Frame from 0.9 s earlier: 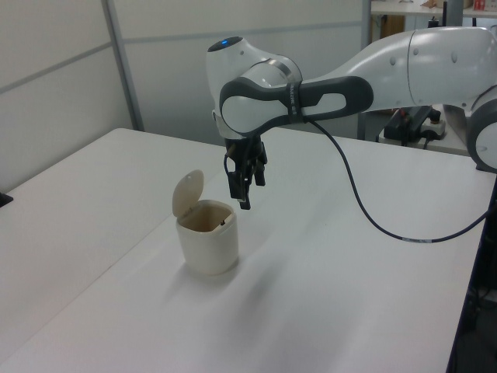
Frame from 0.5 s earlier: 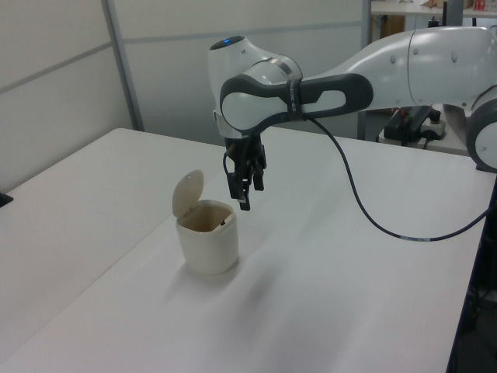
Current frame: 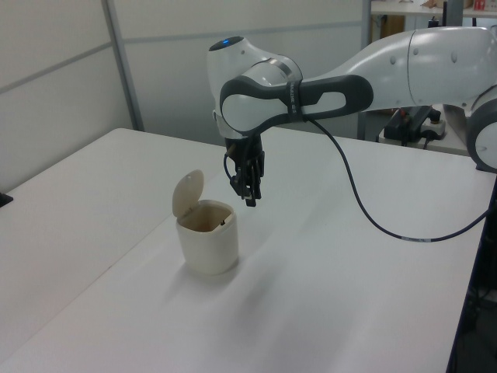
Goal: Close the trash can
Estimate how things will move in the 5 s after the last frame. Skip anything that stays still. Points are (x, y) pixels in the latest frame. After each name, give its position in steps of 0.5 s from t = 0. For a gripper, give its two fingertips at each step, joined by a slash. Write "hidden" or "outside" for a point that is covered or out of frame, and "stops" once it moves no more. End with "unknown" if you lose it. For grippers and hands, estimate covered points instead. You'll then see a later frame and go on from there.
cream trash can lid: (188, 194) (188, 194) (188, 194) (188, 194) (188, 194) (191, 197) (201, 209) (207, 216) stops
gripper: (257, 198)/(252, 206) (255, 202)/(255, 202) (219, 181)/(218, 182) (184, 160)/(183, 160) (177, 176)/(177, 176) (185, 184)/(184, 184) (207, 206)/(207, 206) (215, 217)/(215, 217) (215, 208)/(215, 209) (242, 183)/(231, 194) (252, 177)/(234, 198)

